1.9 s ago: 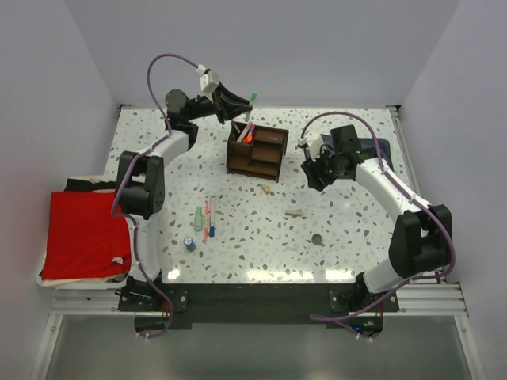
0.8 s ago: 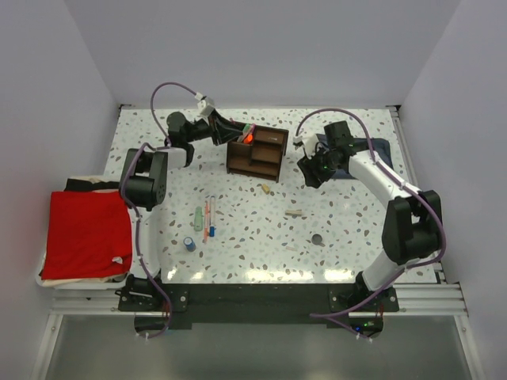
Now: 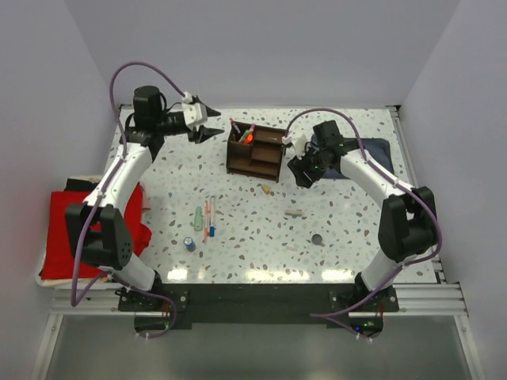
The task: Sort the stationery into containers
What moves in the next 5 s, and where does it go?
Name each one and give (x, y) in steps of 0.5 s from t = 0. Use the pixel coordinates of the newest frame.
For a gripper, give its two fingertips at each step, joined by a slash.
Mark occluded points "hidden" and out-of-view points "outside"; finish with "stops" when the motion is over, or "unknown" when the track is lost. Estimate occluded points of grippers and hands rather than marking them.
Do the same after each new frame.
blue-capped marker: (212, 217) (212, 217) (212, 217) (212, 217) (214, 219) hidden (244, 217) (251, 175) (250, 120) (245, 117) (243, 122)
robot's left gripper: (221, 115)/(224, 130) (207, 191)/(206, 203) (213, 195)/(211, 207) (216, 197)/(210, 207) (221, 212)/(213, 220) (229, 220)/(221, 225) (234, 228)/(231, 229) (271, 171)/(270, 174) (251, 118)/(251, 120) (247, 115)/(247, 118) (245, 120)/(245, 122)
robot's right gripper: (297, 184)/(305, 173) (291, 205)/(295, 191) (293, 207)/(296, 194) (293, 209)/(296, 196) (295, 211)/(298, 198) (298, 215)/(301, 202) (301, 218)/(305, 205) (309, 213)/(314, 201) (306, 202)/(312, 190) stops

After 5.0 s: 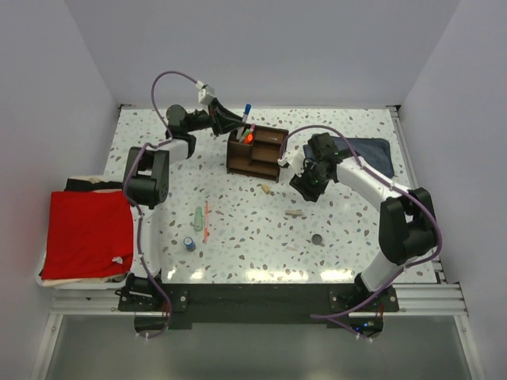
slim orange pen: (206, 222) (206, 222) (206, 222) (206, 222) (206, 222) (207, 222) (208, 222) (210, 222) (212, 222) (219, 224) (225, 226)
robot's left gripper: (245, 120)/(245, 122) (243, 125)/(244, 131) (222, 100)/(229, 114) (204, 179)/(216, 185) (198, 212)/(206, 214) (206, 219)/(213, 221) (205, 219)/(212, 221) (208, 219)/(213, 221) (212, 222)/(214, 223) (224, 222)/(226, 223) (227, 225)/(228, 226)
robot's right gripper: (305, 199)/(311, 188) (305, 198)/(311, 187) (304, 197)/(312, 185) (295, 184)/(305, 173) (297, 192)/(307, 182) (297, 196)/(308, 186) (298, 200)/(308, 189) (305, 204)/(313, 190) (311, 214)/(318, 198) (305, 242)/(306, 225) (292, 248)/(293, 234)

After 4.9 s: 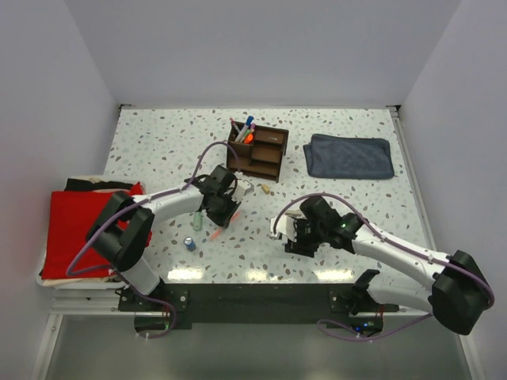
slim orange pen: (225, 226) (226, 226) (226, 226) (226, 226) (226, 226) (227, 226) (228, 226) (233, 224) (240, 221) (247, 218) (248, 215)
robot's left gripper: (226, 224)/(227, 225) (227, 225)/(228, 226) (226, 224)/(227, 225) (226, 224)/(227, 225) (226, 224)/(228, 225) (227, 224)/(228, 225) (228, 224)/(229, 225) (229, 224)/(230, 225) (249, 203)/(250, 205) (248, 217)/(248, 218) (250, 213)/(250, 213)
robot's right gripper: (294, 251)/(294, 235) (292, 251)/(292, 237) (289, 254)/(289, 241) (285, 251)/(285, 247) (285, 252)/(285, 244) (290, 252)/(289, 244) (289, 250)/(289, 247) (292, 251)/(292, 249) (293, 208)/(293, 206) (288, 191)/(288, 189) (277, 192)/(276, 190)

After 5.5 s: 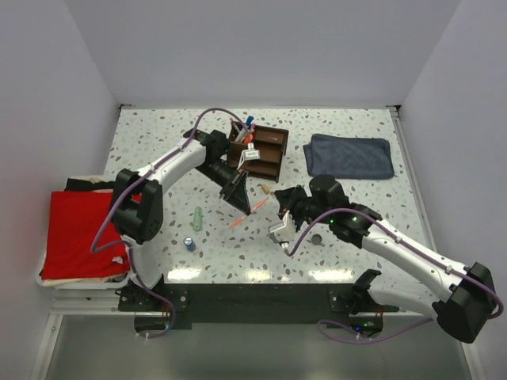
slim orange pen: (249, 213) (250, 213) (251, 212) (252, 211) (254, 210) (256, 209) (258, 207) (256, 208) (253, 197) (251, 162) (257, 135)
translucent pen cap: (273, 193) (272, 194) (270, 195) (269, 196) (269, 196) (268, 197) (269, 196) (269, 195) (266, 181) (259, 142) (260, 113)
robot's left gripper: (251, 212)/(251, 212) (252, 212)/(252, 212) (252, 213)/(252, 213) (254, 211)/(254, 211) (256, 210)/(256, 210) (260, 206)/(260, 206) (262, 205)/(262, 205) (261, 206)/(261, 206) (253, 203)/(254, 203) (252, 154)/(252, 155) (258, 131)/(258, 132)
robot's right gripper: (275, 196)/(274, 194) (273, 196)/(272, 194) (271, 198)/(270, 196) (271, 196)/(270, 195) (269, 198)/(268, 196) (269, 194)/(267, 193) (271, 195)/(269, 193) (269, 194)/(268, 193) (301, 185)/(297, 173) (283, 137)/(290, 131) (267, 122)/(272, 117)

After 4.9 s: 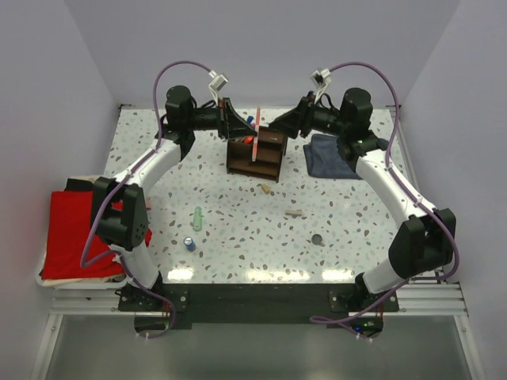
slim orange pen: (256, 135) (262, 135) (262, 136) (246, 127) (228, 124) (230, 127) (232, 132) stops
translucent pen cap: (258, 113) (265, 112) (261, 114) (245, 112) (224, 111) (224, 113) (225, 121) (230, 124) stops
robot's left gripper: (257, 132)/(257, 132) (263, 134)/(264, 134) (263, 135)/(263, 136) (211, 131)/(216, 133) (205, 135)/(211, 137) (206, 138)/(212, 140) (206, 140)/(212, 142) (206, 141)/(212, 143) (206, 141)/(212, 143) (196, 152)/(204, 157) (193, 179)/(201, 186)
robot's right gripper: (269, 125)/(274, 120) (257, 126)/(261, 122) (256, 125)/(257, 124) (244, 115)/(246, 114) (220, 113)/(222, 111) (220, 116)/(221, 114) (222, 124)/(223, 123) (228, 130)/(229, 128) (228, 123)/(236, 114) (260, 144)/(267, 131) (294, 204)/(296, 192)

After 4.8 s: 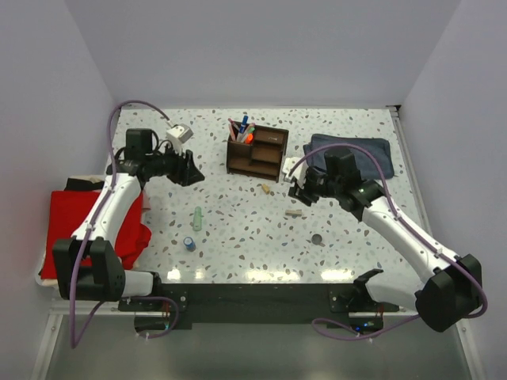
robot's left gripper: (196, 171)/(204, 177) (189, 190)/(198, 197) (179, 212)/(183, 226) (176, 219)/(183, 232) (141, 167)/(156, 170) (89, 141)/(116, 134) (64, 118)/(94, 110) stops
robot's right gripper: (288, 194)/(291, 181) (297, 213)/(299, 201) (298, 215)/(298, 203) (286, 208)/(286, 191) (218, 217)/(209, 191) (208, 244)/(197, 223) (195, 239)/(188, 222) (192, 243)/(185, 227) (188, 247)/(181, 232) (190, 249)/(184, 236) (190, 248)/(186, 238)

